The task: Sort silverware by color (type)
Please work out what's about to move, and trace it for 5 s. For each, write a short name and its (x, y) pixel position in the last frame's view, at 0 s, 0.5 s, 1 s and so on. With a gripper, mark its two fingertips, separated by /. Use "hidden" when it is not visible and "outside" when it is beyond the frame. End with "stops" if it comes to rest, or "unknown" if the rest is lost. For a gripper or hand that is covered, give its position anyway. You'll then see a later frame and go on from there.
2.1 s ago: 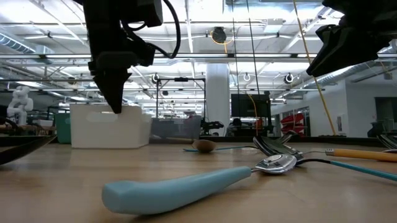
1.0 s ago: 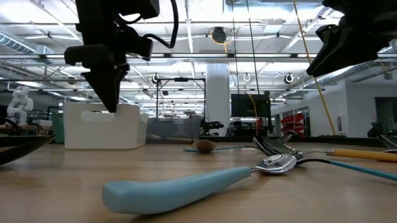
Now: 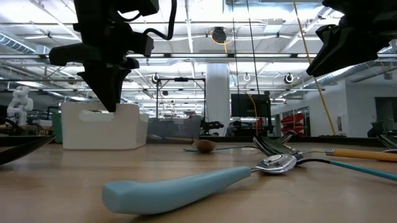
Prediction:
robot's left gripper: (115, 111)/(113, 112) (115, 111)/(111, 112) (116, 110)/(112, 111) (116, 110)/(112, 111) (120, 109)/(116, 110) (122, 108)/(116, 111) (140, 71)/(136, 70) (170, 33)/(173, 29) (172, 27)/(176, 22) (173, 35)/(178, 31) (177, 57)/(181, 56)
robot's right gripper: (313, 74)/(309, 73) (313, 74)/(309, 73) (313, 74)/(309, 73) (313, 74)/(309, 73) (313, 74)/(309, 73) (313, 74)/(309, 73) (313, 74)/(309, 73) (314, 74)/(311, 74) (322, 74)/(318, 77) (331, 102)/(326, 105) (327, 123)/(320, 124)

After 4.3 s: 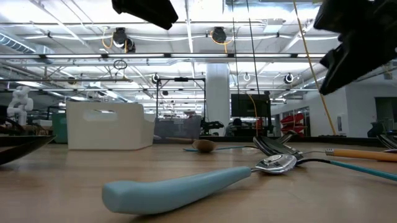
spoon with wooden handle: (335, 152) (335, 152) (335, 152) (335, 152) (323, 149) (305, 139) (271, 105) (258, 93) (242, 89) (226, 81) (208, 64)
robot's left gripper: (171, 28)/(177, 22) (176, 55)/(180, 55) (177, 57)/(182, 57) (178, 59)/(183, 58) (179, 59)/(184, 59) (182, 59)/(188, 58) (184, 57)/(191, 55) (184, 57)/(191, 54) (175, 55)/(180, 53) (143, 69)/(143, 73) (142, 66)/(141, 70)
robot's right gripper: (328, 90)/(323, 93) (328, 113)/(322, 116) (339, 138)/(330, 137) (341, 150)/(331, 148) (329, 161)/(324, 159) (295, 143)/(294, 143) (262, 103)/(261, 103) (257, 97)/(256, 97) (249, 98)/(248, 97) (224, 85)/(224, 84) (200, 67)/(200, 67)

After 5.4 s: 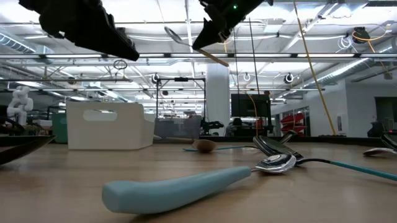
spoon with wooden handle: (196, 49) (188, 57) (178, 76) (173, 93) (174, 102) (176, 110) (179, 119) (177, 135) stops
robot's left gripper: (140, 56)/(139, 58) (139, 57)/(138, 60) (118, 48)/(117, 48) (115, 51)/(114, 49) (115, 51)/(114, 49) (115, 51)/(114, 49) (115, 52)/(114, 50) stops
robot's right gripper: (192, 47)/(193, 48) (184, 44)/(185, 45) (174, 72)/(175, 72) (169, 88)/(171, 88) (171, 98)/(172, 98) (175, 109)/(176, 109) (176, 116)/(177, 116) (178, 110)/(183, 111) (197, 61)/(200, 64) (268, 40)/(267, 42) (289, 83)/(284, 80)

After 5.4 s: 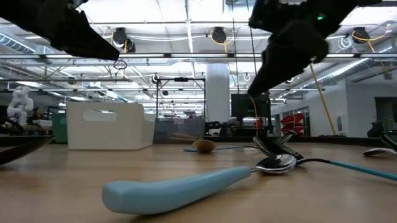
spoon with light blue handle: (391, 152) (391, 152) (391, 152) (391, 152) (391, 152) (391, 152) (391, 152) (384, 153) (377, 154) (377, 154) (381, 154)
robot's right gripper: (252, 97)/(250, 96) (231, 102)/(231, 101) (249, 112)/(249, 113) (352, 124)/(346, 123) outside outside outside (377, 172)/(374, 168) (365, 165)/(365, 165) (371, 155)/(372, 152) (370, 156)/(371, 149)

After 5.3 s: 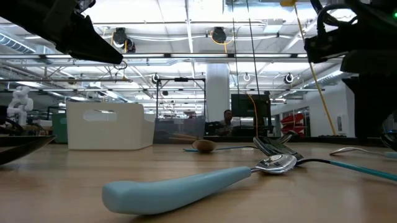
spoon with light blue handle: (383, 154) (380, 154) (376, 154) (356, 130) (331, 100) (260, 56) (202, 40) (186, 57) (186, 63) (187, 65) (190, 66)
robot's left gripper: (122, 61)/(123, 58) (122, 62)/(123, 59) (122, 61)/(123, 59) (122, 61)/(123, 59) (122, 61)/(123, 59) (124, 61)/(126, 58) (133, 57)/(133, 56) (151, 30)/(145, 33) (166, 26)/(160, 34) (162, 34)/(159, 39) (162, 41)/(161, 41)
robot's right gripper: (362, 136)/(365, 129) (372, 172)/(374, 164) (370, 175)/(370, 175) (343, 147)/(343, 147) (307, 99)/(307, 99) (241, 47)/(241, 47) (182, 23)/(182, 23) (167, 45)/(167, 45) (166, 52)/(166, 52) (166, 52)/(166, 53) (167, 54)/(167, 56)

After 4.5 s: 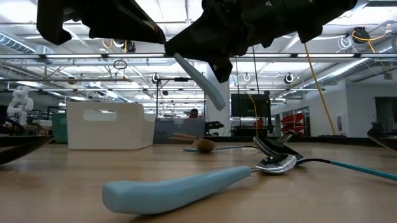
spoon with light blue handle: (187, 65) (190, 66) (198, 61) (212, 48) (212, 48) (212, 48) (212, 48) (212, 48) (212, 48) (210, 51) (206, 55)
robot's left gripper: (162, 34)/(159, 39) (162, 41)/(161, 41) (165, 46)/(164, 46) (179, 35)/(179, 35) (178, 42)/(179, 42) (178, 42)/(178, 42) (178, 42)/(179, 42) (178, 42)/(179, 42) (178, 43)/(178, 42) (171, 36)/(177, 32) outside
robot's right gripper: (166, 52)/(166, 53) (167, 54)/(167, 56) (171, 52)/(179, 67) (216, 34)/(225, 37) (245, 7)/outside (237, 27)/(248, 7) (225, 53)/(231, 31) (221, 60)/(225, 45) (219, 63)/(220, 59) (217, 68)/(218, 64) (213, 77)/(214, 75)

